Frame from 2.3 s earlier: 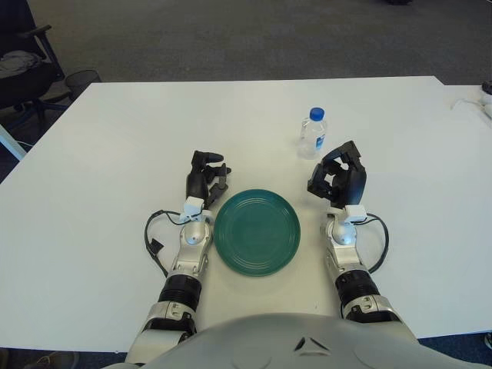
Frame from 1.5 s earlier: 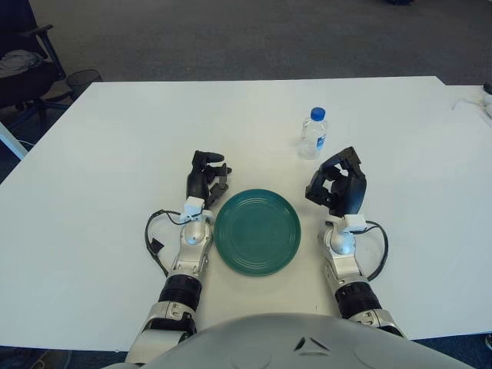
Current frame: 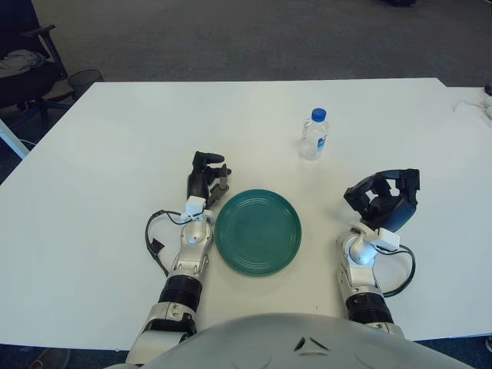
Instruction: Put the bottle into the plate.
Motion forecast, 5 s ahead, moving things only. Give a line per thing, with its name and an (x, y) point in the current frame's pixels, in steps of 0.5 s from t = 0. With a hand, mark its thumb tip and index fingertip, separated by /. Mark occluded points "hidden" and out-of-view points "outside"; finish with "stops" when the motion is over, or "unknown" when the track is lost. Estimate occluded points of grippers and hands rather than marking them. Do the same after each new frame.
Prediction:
right robot hand: (363, 183)/(361, 183) (350, 176)/(350, 176) (336, 170)/(339, 168) (326, 165)/(330, 164) (328, 163)/(332, 163) (342, 160)/(346, 160) (348, 159)/(351, 159) (334, 160)/(339, 155) (317, 163)/(335, 144) (301, 168)/(334, 131) (302, 166)/(338, 131)

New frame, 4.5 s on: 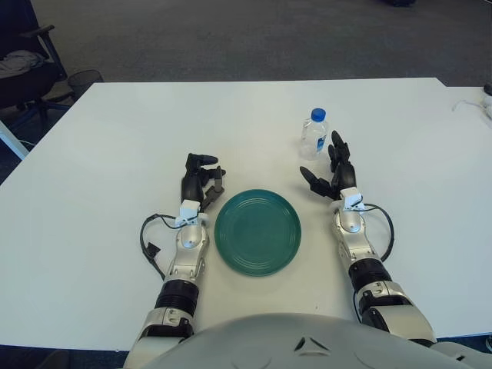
right robot hand: (301, 168)/(334, 131) (302, 166)/(338, 131) (302, 165)/(343, 130) (307, 163)/(349, 130) (314, 160)/(356, 131) (321, 158)/(364, 132) (322, 154)/(361, 129) (321, 153)/(359, 128) (318, 154)/(355, 127) (314, 156)/(348, 127) (310, 157)/(343, 126)

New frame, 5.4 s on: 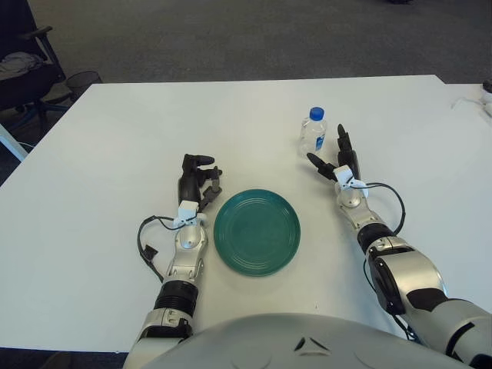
clear plastic bottle with blue cap: (313, 135) (313, 135) (313, 135) (313, 135) (310, 134) (306, 133) (302, 131) (300, 131) (297, 132) (294, 133) (290, 134)
left robot hand: (215, 167)/(214, 161) (215, 166)/(213, 160) (214, 165)/(212, 160) (213, 165)/(211, 159) (212, 165)/(210, 159) (212, 164)/(209, 159) (210, 164)/(208, 158) (206, 164)/(204, 159) (203, 165)/(201, 159) stops
right robot hand: (307, 154)/(340, 125) (304, 148)/(338, 123) (304, 146)/(337, 122) (300, 147)/(332, 122) (294, 149)/(326, 124) (289, 148)/(320, 123) (286, 145)/(315, 121) (285, 141)/(313, 119) (283, 140)/(309, 121) (283, 141)/(303, 125) (282, 141)/(298, 128)

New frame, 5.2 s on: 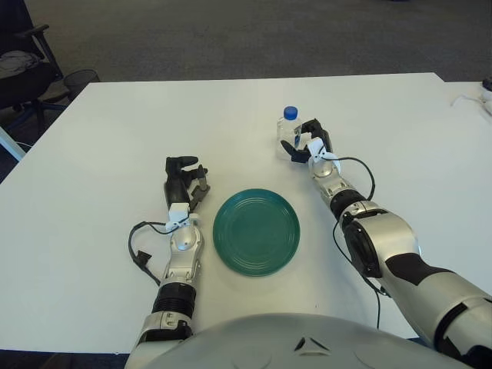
clear plastic bottle with blue cap: (288, 135) (288, 135) (289, 134) (291, 131) (290, 120) (280, 119) (259, 137) (249, 173) (239, 209) (241, 208) (243, 207)
right robot hand: (281, 141)/(295, 129) (281, 141)/(295, 130) (282, 141)/(296, 130) (285, 139)/(298, 126) (283, 129)/(296, 113) (274, 130)/(286, 109) (256, 151)/(266, 124) (250, 188)/(254, 157) (245, 226)/(241, 191) (247, 225)/(244, 189) (248, 223)/(245, 187)

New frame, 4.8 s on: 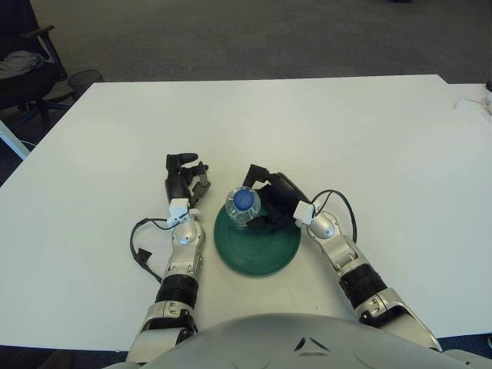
clear plastic bottle with blue cap: (243, 208) (243, 205) (254, 192) (266, 179) (278, 178) (285, 177) (283, 182) (276, 193) (257, 209) (247, 209) (248, 203)
right robot hand: (248, 224)/(245, 188) (248, 221)/(245, 186) (258, 210)/(256, 174) (269, 199)/(268, 162) (284, 198)/(280, 160) (293, 196)/(289, 158) (291, 202)/(287, 163) (286, 211)/(281, 175) (268, 226)/(262, 191) (257, 226)/(252, 193) (259, 219)/(252, 187)

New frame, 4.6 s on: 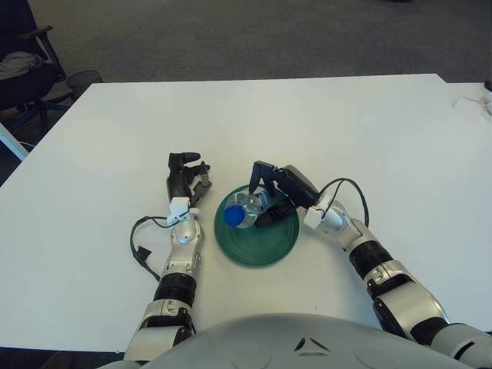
clear plastic bottle with blue cap: (246, 208) (249, 202) (249, 196) stops
right robot hand: (256, 225)/(251, 193) (260, 218)/(253, 186) (268, 218)/(254, 176) (275, 218)/(254, 167) (276, 219)/(251, 164) (277, 217)/(252, 162) (288, 201)/(271, 146) (313, 174)/(310, 115) (319, 170)/(321, 110) (321, 167)/(326, 108) (306, 171)/(304, 132)

